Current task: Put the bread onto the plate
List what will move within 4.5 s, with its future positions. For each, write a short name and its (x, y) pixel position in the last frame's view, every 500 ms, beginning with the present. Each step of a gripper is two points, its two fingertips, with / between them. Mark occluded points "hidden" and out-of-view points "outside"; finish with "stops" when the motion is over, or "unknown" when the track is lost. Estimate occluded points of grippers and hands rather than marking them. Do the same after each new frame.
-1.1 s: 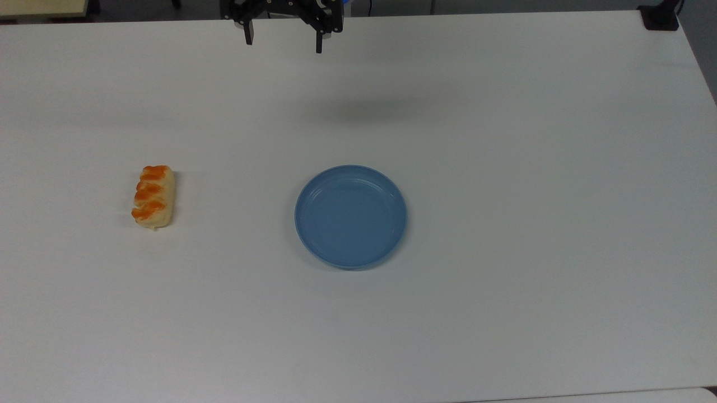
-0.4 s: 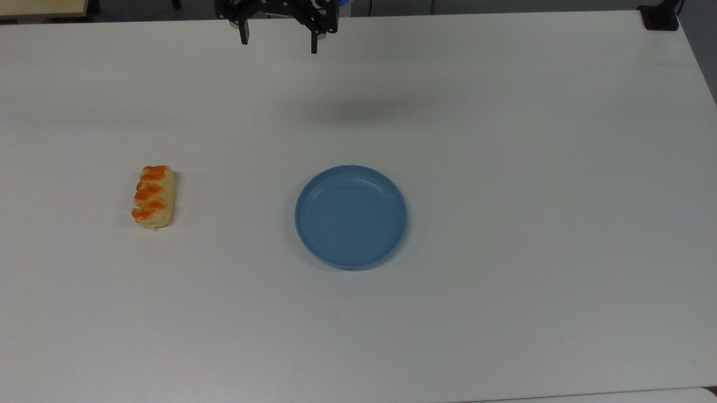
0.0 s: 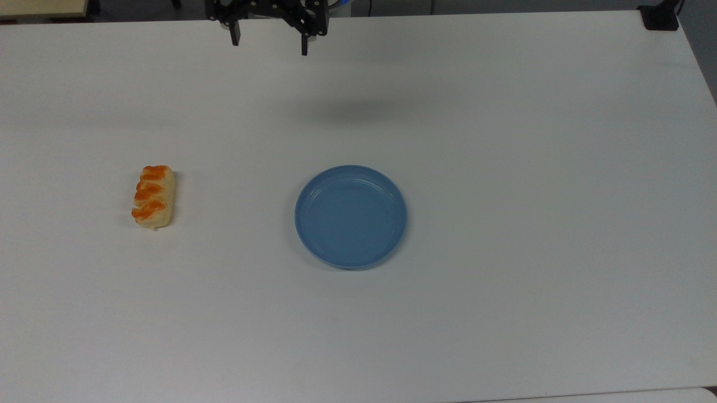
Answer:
toasted bread roll: (154, 197) (154, 197) (154, 197) (154, 197) (154, 198) (163, 204) (233, 203) (320, 208) (351, 212) (353, 216)
gripper: (237, 41)/(300, 50) (160, 91)/(219, 101) (117, 155)/(169, 161) (126, 185)/(175, 191) (133, 192)/(172, 197) (153, 201)/(174, 203) (216, 199)/(232, 200) (313, 202)/(330, 204) (340, 208)/(361, 210) (323, 203)/(375, 208)

